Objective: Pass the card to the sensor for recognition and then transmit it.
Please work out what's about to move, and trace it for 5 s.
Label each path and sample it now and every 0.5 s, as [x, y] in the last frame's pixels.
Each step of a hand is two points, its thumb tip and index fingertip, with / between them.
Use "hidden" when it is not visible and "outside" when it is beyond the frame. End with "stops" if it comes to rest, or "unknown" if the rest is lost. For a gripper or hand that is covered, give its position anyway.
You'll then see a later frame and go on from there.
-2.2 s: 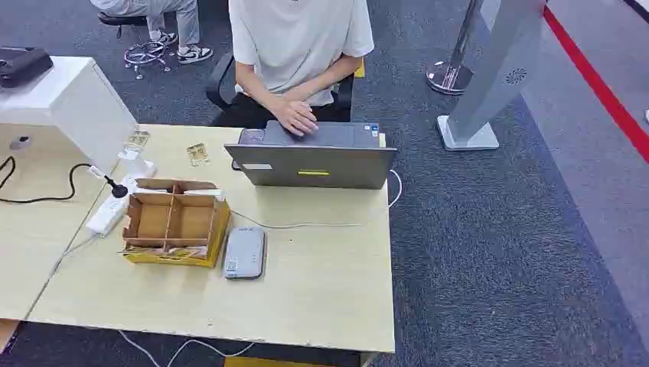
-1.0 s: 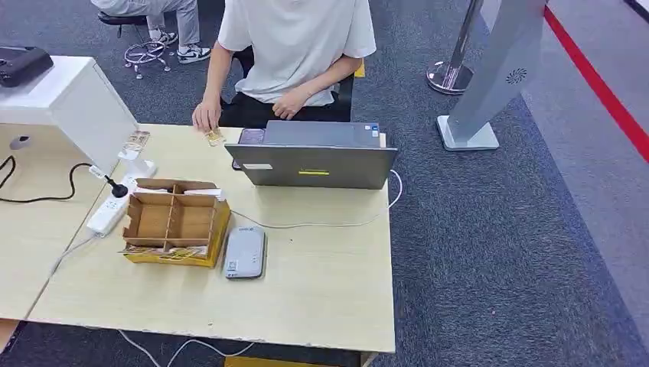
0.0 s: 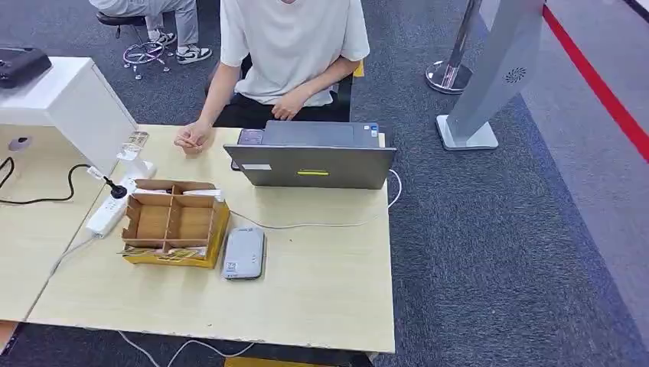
small gold patterned card: [188, 143] [183, 148] [185, 155] [184, 155] [169, 149] [151, 141] [132, 133] [143, 142] [174, 189] [204, 252] [212, 250]
robot hand: outside outside outside [25, 242]/[0, 253] [48, 219]/[27, 226] [86, 181]/[72, 181] [123, 143]/[117, 136] [149, 145]/[144, 136] [177, 192]/[172, 183] [201, 257]/[196, 246] [213, 254]/[209, 243]
human hand on the left: [189, 140]/[180, 144] [188, 142]/[180, 145] [190, 144]/[181, 147] [185, 144]/[178, 147] [173, 140]/[167, 144] [160, 134]/[155, 139] [147, 129]/[142, 135] [169, 136]/[164, 140] [190, 142]/[184, 145] stops
human hand on the right: [276, 102]/[273, 113] [277, 102]/[273, 113] [277, 102]/[274, 113] [277, 102]/[274, 113] [276, 102]/[273, 113] [276, 102]/[273, 113] [275, 102]/[272, 113] [272, 102]/[269, 112] [272, 103]/[269, 114] [271, 108]/[267, 119] [256, 98]/[251, 107]

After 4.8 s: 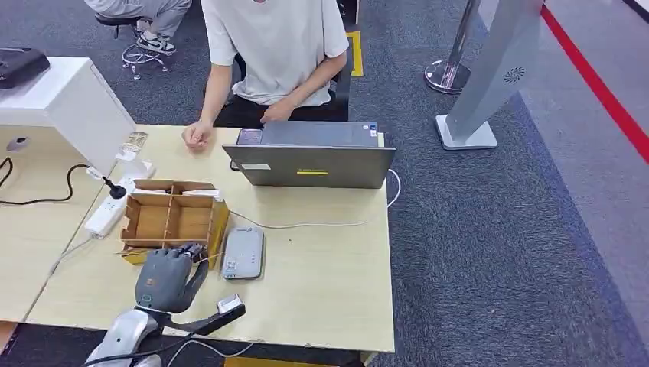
small gold patterned card: [205, 258] [222, 239] [234, 232] [236, 231] [236, 236] [232, 236] [230, 234] [242, 234] [253, 234] [214, 166] [169, 97]
robot hand: [205, 261]/[200, 250] [226, 243]/[222, 231] [237, 235]/[234, 223] [241, 234]/[239, 222] [241, 240]/[239, 228] [237, 240]/[235, 228] [235, 238]/[234, 226] [246, 241]/[248, 229] [258, 239]/[260, 227] [220, 170]/[219, 159] [170, 103]/[167, 89]
human hand on the left: [194, 141]/[188, 145] [195, 141]/[189, 145] [206, 144]/[200, 149] [217, 148]/[210, 153] [217, 148]/[210, 153] [217, 148]/[210, 153] [218, 148]/[211, 153] [218, 148]/[211, 153] [217, 147]/[210, 152] [211, 142]/[202, 146] [172, 90]/[167, 98]
human hand on the right: [266, 111]/[261, 121] [241, 79]/[236, 87] [216, 26]/[208, 30] [215, 29]/[208, 34] [215, 44]/[208, 48] [216, 47]/[208, 52] [217, 51]/[209, 56] [217, 50]/[209, 55] [217, 49]/[208, 55] [214, 46]/[205, 51] [219, 36]/[209, 33]

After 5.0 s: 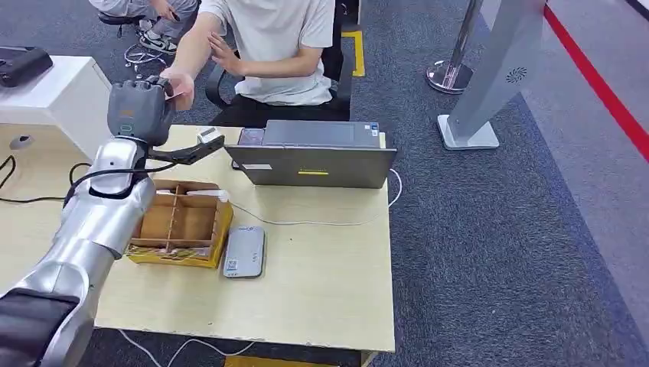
small gold patterned card: [169, 97] [197, 149] [197, 157] stops
robot hand: [170, 103]/[167, 89] [199, 137]/[188, 74] [239, 217]/[245, 164] [226, 255]/[239, 200] [217, 272]/[231, 217] [213, 289]/[229, 233] [203, 281]/[214, 226] [191, 272]/[196, 216] [190, 270]/[193, 214] [188, 268]/[190, 211] [185, 265]/[185, 207]
human hand on the left: [172, 90]/[167, 98] [200, 146]/[191, 151] [191, 152]/[186, 159] [216, 160]/[208, 169] [224, 143]/[216, 154] [312, 127]/[314, 138] [332, 121]/[337, 131] [332, 120]/[338, 130] [330, 119]/[334, 130] stops
human hand on the right: [219, 36]/[209, 33] [214, 50]/[202, 55] [219, 51]/[208, 56] [223, 52]/[212, 56] [222, 54]/[211, 57] [242, 64]/[231, 65] [244, 70]/[233, 71] [242, 73]/[232, 75] stops

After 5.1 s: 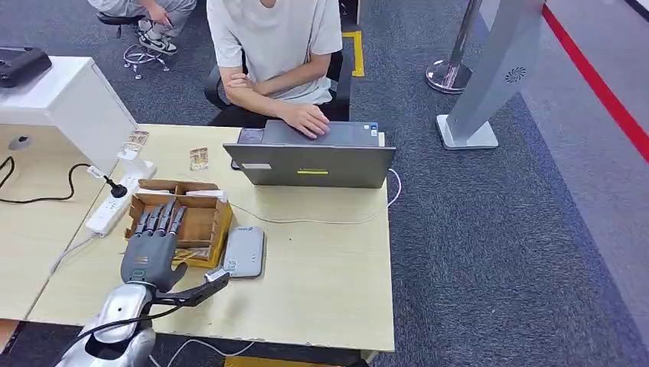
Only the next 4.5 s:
gold card with tassel: [182, 253] [182, 245] [184, 241] [173, 201] [162, 161] [139, 124] [157, 144] [167, 141] [175, 143] [177, 139]
robot hand: [185, 265]/[184, 207] [185, 248]/[184, 236] [186, 245]/[184, 234] [175, 207]/[173, 195] [165, 168]/[163, 156] [132, 140]/[128, 121] [143, 180]/[137, 125] outside outside outside
human hand on the left: [326, 119]/[329, 129] [229, 3]/[222, 0] [227, 2]/[221, 0] [206, 44]/[197, 47] [185, 86]/[173, 94] [139, 115]/[133, 121] [158, 139]/[148, 136] [162, 137]/[149, 137] [163, 140]/[148, 138] [167, 133]/[158, 137]
human hand on the right: [241, 74]/[231, 76] [244, 68]/[237, 67] [244, 64]/[237, 61] [235, 62]/[225, 62] [225, 61]/[212, 64] [247, 82]/[241, 89] [273, 103]/[268, 117] [281, 106]/[276, 118] [286, 107]/[280, 120] [287, 107]/[281, 120]

